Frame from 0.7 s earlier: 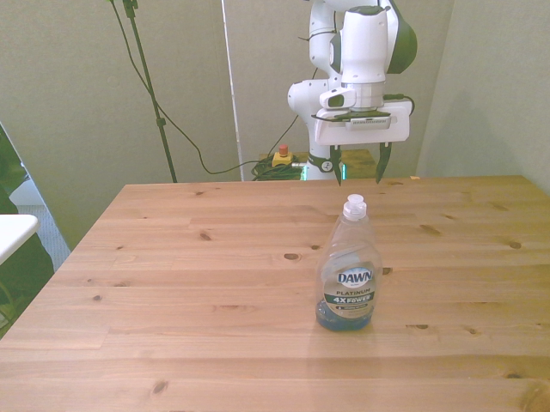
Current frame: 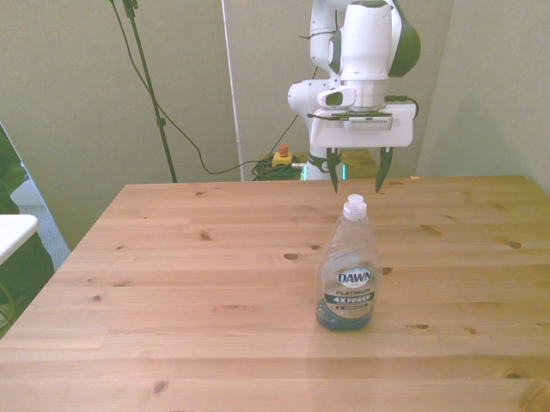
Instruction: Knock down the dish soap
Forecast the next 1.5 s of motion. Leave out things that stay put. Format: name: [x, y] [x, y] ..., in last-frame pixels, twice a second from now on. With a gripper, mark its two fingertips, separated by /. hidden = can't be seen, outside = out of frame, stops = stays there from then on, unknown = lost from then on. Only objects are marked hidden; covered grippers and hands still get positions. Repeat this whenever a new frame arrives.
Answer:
robot gripper: [336, 193]/[376, 192] [327, 206]/[368, 209] [336, 222]/[361, 224] [345, 238]/[355, 239]

